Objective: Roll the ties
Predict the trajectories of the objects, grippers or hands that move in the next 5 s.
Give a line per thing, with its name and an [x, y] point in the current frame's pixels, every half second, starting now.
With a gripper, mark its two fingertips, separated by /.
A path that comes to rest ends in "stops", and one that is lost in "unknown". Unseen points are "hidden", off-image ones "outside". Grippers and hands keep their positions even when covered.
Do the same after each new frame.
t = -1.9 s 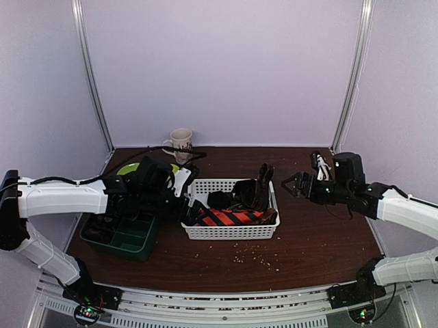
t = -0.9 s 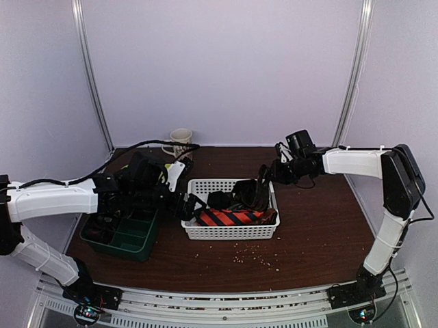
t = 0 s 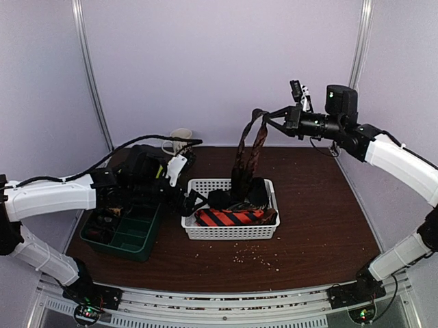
dark red patterned tie: [244, 169] [239, 142] [240, 130] [245, 130] [256, 122] [249, 135] [255, 169] [251, 208] [251, 204] [283, 174] [296, 168]
white plastic basket: [231, 210] [231, 210] [231, 210] [231, 210] [231, 210] [231, 210] [231, 210] [233, 203] [242, 181] [243, 171] [244, 165]
left gripper: [207, 201]/[193, 215] [219, 181]/[209, 187] [225, 132]/[230, 148] [231, 124]/[242, 146] [243, 157]/[244, 166] [221, 172]/[218, 178] [213, 236]/[205, 240] [215, 255]/[205, 258] [236, 212]/[228, 216] [281, 172]/[276, 178] [293, 152]/[289, 161]
right gripper: [266, 115]/[266, 120] [275, 46]/[274, 51] [270, 11]/[268, 16] [275, 2]/[273, 3] [284, 0]/[282, 0] [297, 0]/[296, 2] [284, 60]/[283, 65] [285, 122]/[284, 127] [296, 139]/[296, 144] [316, 109]/[316, 114] [318, 100]/[320, 105]

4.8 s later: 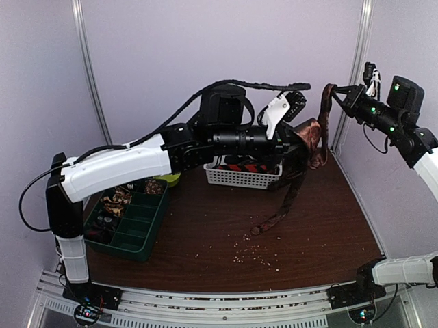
dark red patterned tie: [302, 159] [284, 187] [266, 216] [254, 235] [254, 234] [263, 227] [264, 225] [268, 225] [270, 226] [271, 227] [274, 228]
left gripper: [308, 148]/[305, 155] [263, 162]/[257, 172] [218, 177]/[210, 189] [201, 195]/[190, 206] [220, 213]/[208, 220] [206, 217]/[193, 223] [219, 210]/[206, 215] [216, 215]/[205, 221] [201, 220]/[189, 225] [209, 222]/[198, 226] [222, 229]/[209, 234]
right gripper: [333, 89]/[332, 94] [289, 124]/[296, 129] [246, 158]/[259, 165] [231, 199]/[246, 206] [260, 237]/[271, 242] [285, 229]/[296, 233] [295, 222]/[307, 228] [298, 224]/[309, 229] [305, 224]/[317, 229] [308, 215]/[319, 222] [306, 205]/[314, 213]

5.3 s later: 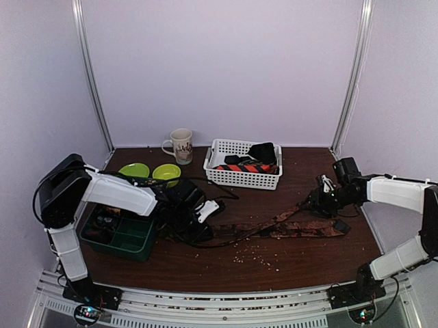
dark red patterned tie: [274, 229] [264, 230] [260, 230] [260, 230] [259, 230] [253, 230] [245, 232] [245, 231] [245, 231] [244, 231] [241, 232]
left gripper: [211, 237]/[196, 243] [219, 240]/[204, 245] [245, 233]/[231, 238] [244, 234]/[231, 239] [236, 231]/[223, 236] [216, 229]/[203, 233] [199, 231]/[184, 234] [208, 224]/[190, 228] [231, 220]/[217, 224] [238, 217]/[225, 222] [235, 216]/[223, 220]
right gripper: [302, 205]/[311, 211] [297, 205]/[309, 210] [292, 199]/[304, 206] [286, 198]/[296, 204] [286, 200]/[296, 204] [278, 205]/[290, 210] [263, 221]/[276, 227] [265, 212]/[279, 218] [276, 214]/[291, 221] [280, 216]/[294, 223] [282, 217]/[297, 224]

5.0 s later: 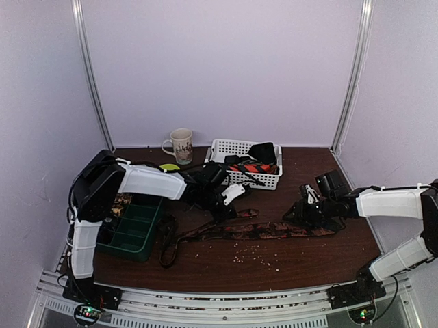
dark red patterned tie: [241, 232] [236, 233] [235, 234] [234, 234] [234, 235] [236, 235] [237, 235] [239, 235] [243, 234] [249, 232] [250, 231]
left gripper: [235, 216]/[222, 220] [236, 214]/[222, 218] [242, 229]/[229, 231] [248, 229]/[235, 230] [256, 229]/[243, 231] [264, 230]/[252, 234] [268, 232]/[255, 235] [274, 230]/[261, 234] [266, 229]/[254, 234] [246, 228]/[234, 232] [243, 232]/[232, 235]
right gripper: [283, 217]/[297, 224] [289, 220]/[302, 226] [292, 222]/[305, 228] [293, 224]/[307, 231] [292, 225]/[305, 232] [289, 227]/[302, 233] [287, 226]/[300, 232] [289, 226]/[301, 232] [296, 223]/[308, 228] [299, 216]/[312, 220] [308, 219]/[320, 222]

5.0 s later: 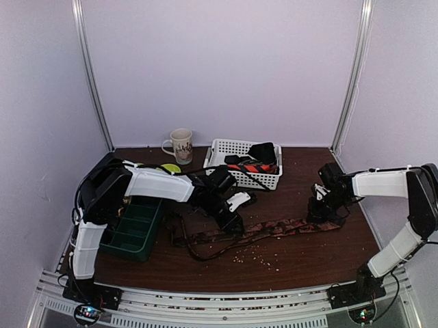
dark red patterned tie: [250, 231] [250, 231] [251, 231] [256, 230] [261, 228] [266, 229] stops
left gripper: [243, 232]/[232, 235] [242, 231]/[231, 234] [229, 220]/[215, 224] [222, 219]/[205, 224] [223, 228]/[207, 232] [214, 244]/[196, 247] [220, 247]/[202, 250] [222, 236]/[207, 242] [219, 227]/[204, 237] [217, 198]/[202, 217] [213, 195]/[197, 213]
right gripper: [307, 219]/[320, 222] [313, 220]/[327, 223] [314, 218]/[329, 220] [315, 212]/[330, 214] [314, 205]/[330, 206] [291, 210]/[306, 214] [290, 221]/[305, 225] [291, 220]/[306, 225] [294, 214]/[310, 219] [293, 203]/[310, 207] [251, 222]/[267, 226]

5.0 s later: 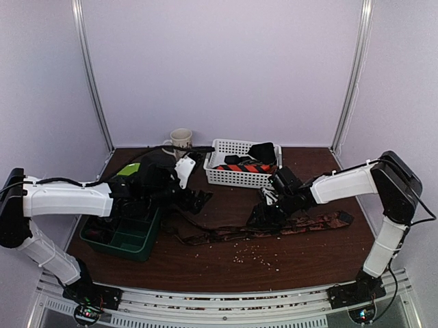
dark red patterned tie: [267, 227] [281, 228] [293, 228] [293, 228] [292, 228] [288, 228] stops
left gripper: [213, 195]/[197, 213] [212, 205]/[196, 218] [210, 216]/[196, 225] [207, 232]/[197, 239] [208, 234]/[192, 239] [199, 231]/[184, 236] [195, 226]/[181, 233] [207, 211]/[190, 221] [203, 227]/[190, 235] [202, 219]/[187, 228] [202, 203]/[184, 215]
right gripper: [248, 223]/[264, 228] [270, 217]/[288, 221] [287, 212]/[304, 216] [277, 210]/[293, 214] [276, 213]/[293, 217] [276, 211]/[292, 215] [275, 191]/[290, 197] [256, 185]/[274, 191] [253, 210]/[270, 215] [251, 206]/[268, 212] [245, 194]/[264, 200]

